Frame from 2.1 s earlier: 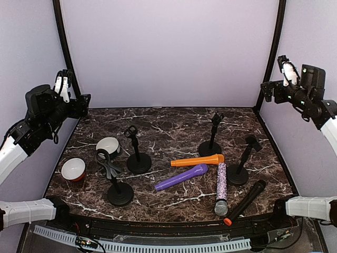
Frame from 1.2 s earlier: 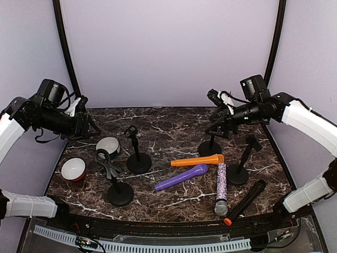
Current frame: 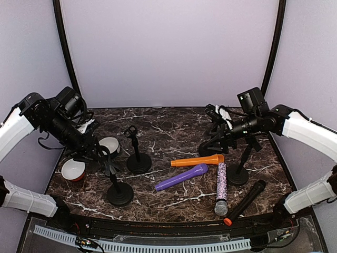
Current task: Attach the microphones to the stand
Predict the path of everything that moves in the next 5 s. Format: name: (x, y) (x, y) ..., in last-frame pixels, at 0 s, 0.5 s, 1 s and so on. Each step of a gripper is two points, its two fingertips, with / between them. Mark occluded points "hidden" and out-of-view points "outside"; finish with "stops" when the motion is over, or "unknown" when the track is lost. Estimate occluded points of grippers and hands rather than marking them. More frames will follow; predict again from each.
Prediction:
black microphone stand with large clip: (114, 178) (111, 173) (111, 172) (113, 175) (134, 165) (143, 173) (158, 184) (166, 180) stops
robot's left gripper: (98, 162)/(104, 160) (98, 151)/(104, 149) (98, 145)/(106, 143) (99, 148)/(104, 147) (110, 138)/(112, 138) (145, 145)/(145, 147) (164, 161)/(164, 163) (172, 152)/(172, 156) (156, 128)/(163, 150) (133, 156)/(144, 172) (139, 167)/(149, 181)
robot's right gripper: (204, 148)/(205, 134) (204, 148)/(206, 134) (204, 148)/(206, 135) (205, 149)/(206, 135) (205, 150)/(207, 136) (204, 151)/(205, 137) (205, 152)/(206, 138) (205, 155)/(205, 140) (199, 160)/(198, 145) (180, 166)/(176, 149) (164, 162)/(163, 153)

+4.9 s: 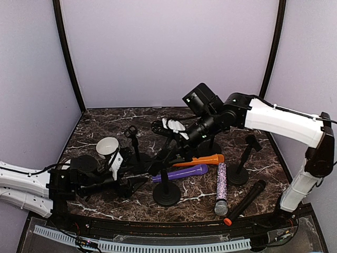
black microphone stand with large clip: (165, 179) (169, 180) (166, 168) (165, 165) (164, 158) (165, 137) (172, 123) (171, 123) stops
robot's left gripper: (137, 165)/(147, 179) (151, 175)/(161, 188) (160, 179)/(170, 192) (160, 170)/(174, 181) (165, 172)/(168, 174) (169, 145)/(172, 146) (175, 140)/(178, 141) stops
robot's right gripper: (165, 164)/(163, 154) (165, 158)/(164, 149) (165, 142)/(165, 134) (164, 135)/(165, 128) (164, 134)/(164, 127) (189, 98)/(193, 91) (172, 110)/(176, 107) (170, 118)/(175, 116) (169, 116)/(172, 115) (168, 117)/(171, 117) (166, 119)/(168, 118)

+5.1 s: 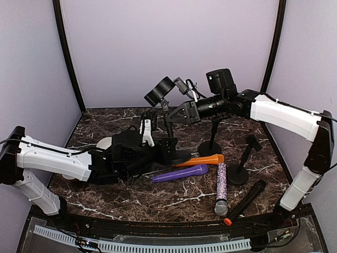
black microphone stand with large clip: (169, 123) (175, 122) (166, 119) (168, 116) (169, 116) (170, 119) (171, 117) (172, 115) (172, 118) (171, 117) (169, 115)
robot's left gripper: (173, 140)/(176, 140) (178, 139)/(180, 140) (169, 137)/(172, 138) (172, 135)/(174, 135) (172, 133)/(175, 133) (173, 136)/(176, 136) (174, 139)/(176, 139) (175, 144)/(178, 145) (175, 149)/(178, 150) (176, 145)/(178, 145) (174, 145)/(177, 145)
robot's right gripper: (167, 119)/(168, 119) (178, 115)/(174, 116) (179, 106)/(180, 105) (168, 117)/(172, 116) (184, 109)/(190, 110) (173, 106)/(174, 105) (168, 103)/(168, 104) (170, 81)/(170, 82) (181, 92)/(185, 94) (170, 122)/(174, 120) (173, 126)/(175, 124)

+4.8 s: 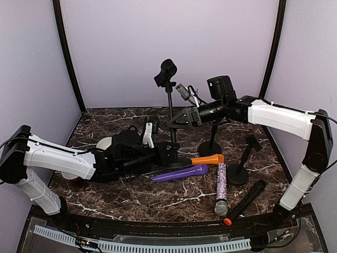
black microphone stand with large clip: (172, 116) (165, 114) (172, 115) (176, 113) (171, 110) (180, 112) (179, 110) (181, 111) (175, 117) (170, 124) (169, 135)
robot's left gripper: (175, 145)/(178, 145) (171, 142)/(174, 142) (176, 144)/(179, 144) (179, 142)/(181, 142) (175, 138)/(177, 138) (184, 141)/(186, 141) (183, 141)/(186, 141) (182, 141)/(185, 141) (162, 114)/(175, 115) (162, 112)/(169, 114) (169, 118)/(171, 119)
robot's right gripper: (168, 125)/(171, 123) (185, 127)/(183, 123) (170, 126)/(173, 123) (178, 127)/(177, 124) (189, 120)/(187, 117) (179, 118)/(177, 116) (175, 118)/(177, 118) (174, 119)/(177, 118) (172, 124)/(174, 123) (166, 138)/(165, 136) (167, 143)/(166, 139)

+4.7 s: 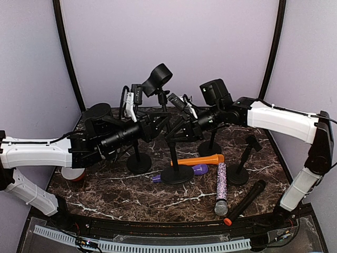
black microphone stand with large clip: (169, 126) (169, 140) (169, 154) (169, 167) stops
glittery microphone with silver head: (222, 189) (222, 189) (222, 189) (222, 189) (221, 190) (220, 190) (219, 191) (210, 193) (201, 195) (196, 186) (200, 154)
robot's left gripper: (166, 114)/(170, 115) (164, 127)/(166, 127) (153, 152)/(155, 154) (175, 161)/(176, 164) (169, 154)/(174, 164) (160, 161)/(167, 174) (141, 158)/(149, 169) (122, 155)/(129, 165) (125, 141)/(134, 153) (146, 115)/(160, 138) (180, 110)/(191, 134)
robot's right gripper: (166, 140)/(165, 137) (173, 148)/(170, 140) (201, 156)/(198, 143) (218, 176)/(216, 163) (234, 191)/(227, 177) (230, 198)/(219, 184) (223, 203)/(212, 195) (200, 214)/(191, 208) (193, 220)/(182, 212) (198, 172)/(188, 162) (199, 134)/(194, 127)

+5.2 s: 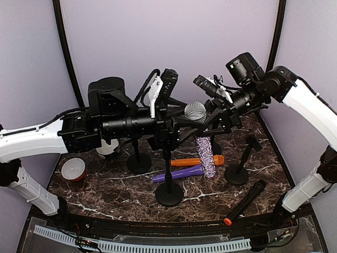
glittery microphone with silver head: (202, 138) (199, 125) (196, 111) (197, 108) (198, 108) (200, 108) (201, 110) (199, 113) (196, 115) stops
robot's left gripper: (191, 109)/(203, 127) (199, 111)/(207, 121) (185, 84)/(194, 90) (176, 72)/(183, 75) (176, 76)/(183, 78) (144, 76)/(157, 84) (139, 150)/(145, 163) (155, 154)/(160, 165) (169, 160)/(171, 165) (173, 165)/(174, 168) (171, 158)/(174, 160)
robot's right gripper: (198, 133)/(194, 126) (200, 136)/(196, 129) (215, 114)/(208, 102) (210, 132)/(204, 118) (204, 132)/(202, 126) (209, 132)/(207, 126) (212, 135)/(210, 128) (210, 137)/(209, 130) (207, 138)/(206, 132) stops

